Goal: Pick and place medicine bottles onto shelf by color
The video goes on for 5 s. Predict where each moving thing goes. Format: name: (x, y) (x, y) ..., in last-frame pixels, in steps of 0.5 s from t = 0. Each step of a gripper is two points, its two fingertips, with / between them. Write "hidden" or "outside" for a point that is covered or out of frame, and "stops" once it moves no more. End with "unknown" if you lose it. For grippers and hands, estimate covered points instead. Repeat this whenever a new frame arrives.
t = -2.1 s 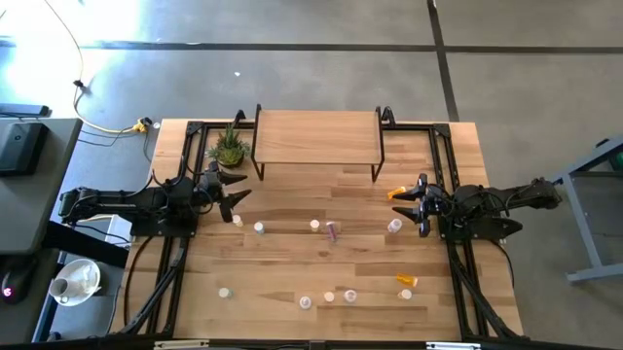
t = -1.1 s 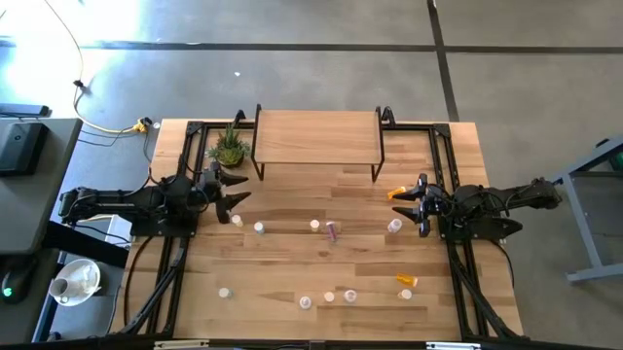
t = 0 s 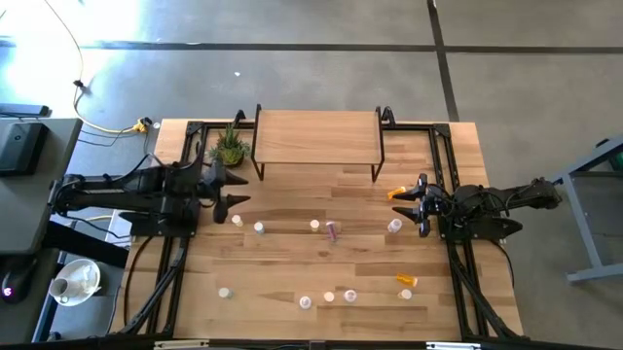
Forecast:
robot's left gripper: (249, 183)/(251, 197) (234, 194)/(238, 207) (229, 203)/(238, 212) (231, 211)/(240, 220) (231, 212)/(240, 223) (232, 213)/(240, 224) (234, 217)/(239, 224) (235, 219)/(239, 225) (245, 193)/(248, 199) (257, 149)/(261, 155) (263, 98)/(268, 103)

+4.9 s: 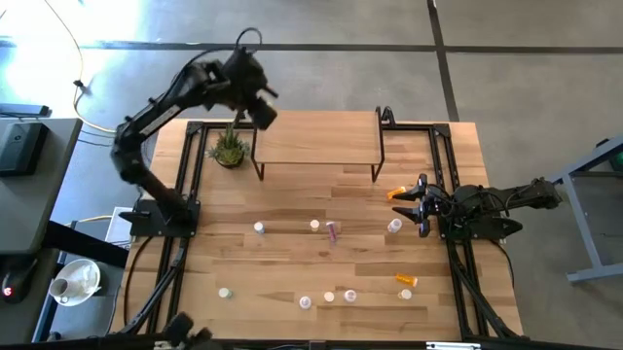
robot's left gripper: (259, 101)/(264, 106) (266, 107)/(271, 112) (268, 116)/(273, 120) (267, 118)/(272, 123) (268, 119)/(272, 124) (269, 120)/(274, 125) (270, 119)/(276, 126) (272, 113)/(278, 121) (272, 105)/(278, 113) (256, 116)/(262, 124) (244, 131)/(249, 140)

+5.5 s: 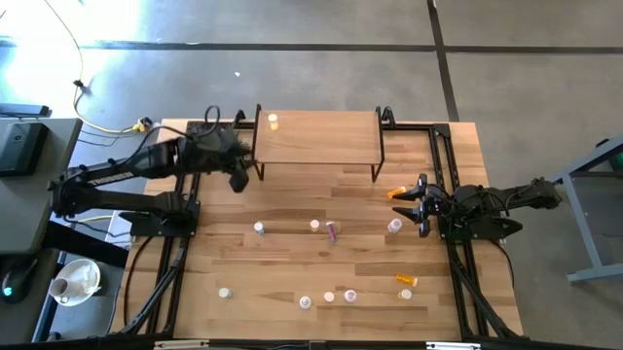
robot's left gripper: (254, 153)/(258, 161) (268, 178)/(270, 187) (274, 180)/(274, 190) stops
robot's right gripper: (392, 208)/(392, 198) (392, 208)/(392, 198) (392, 204)/(392, 196) (397, 190)/(397, 182) (405, 186)/(406, 177) (406, 187)/(408, 180) (404, 205)/(410, 198) (399, 215)/(408, 210) (396, 222)/(406, 217) (393, 227)/(403, 221) (393, 228)/(403, 222)

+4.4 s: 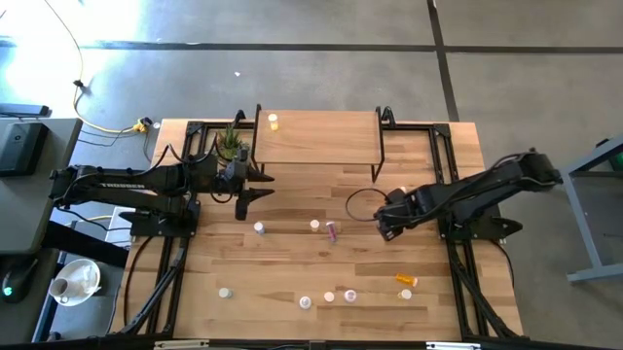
white medicine bottle: hidden hidden hidden hidden (368, 187) (375, 137) hidden hidden hidden hidden (361, 122)
robot's right gripper: (393, 226)/(403, 220) (393, 228)/(403, 222) (395, 230)/(401, 225) (377, 227)/(382, 221) (370, 188)/(375, 181) (376, 137)/(382, 132) (380, 106)/(387, 103) (369, 118)/(375, 114) (361, 127)/(367, 123) stops

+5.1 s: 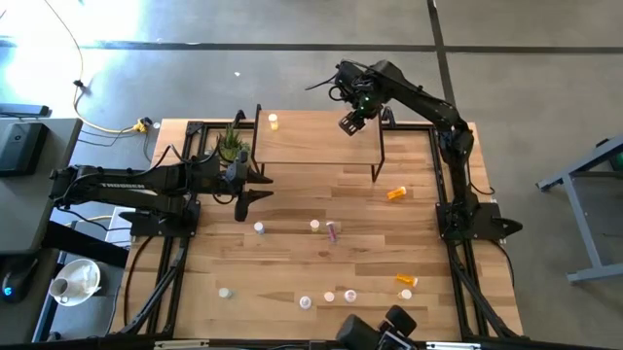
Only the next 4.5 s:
robot's left gripper: (273, 183)/(274, 193) (273, 183)/(274, 193) (273, 183)/(274, 193) (272, 185)/(272, 195) (265, 193)/(266, 201) (257, 210)/(259, 218) (249, 223)/(250, 232) (246, 232)/(246, 241) (249, 225)/(252, 238) (255, 219)/(261, 231)
robot's right gripper: (357, 127)/(365, 119) (358, 125)/(366, 117) (357, 117)/(365, 108) (357, 125)/(364, 114) (360, 153)/(365, 141) (365, 181)/(370, 170) (356, 207)/(360, 195) (354, 213)/(357, 201) stops

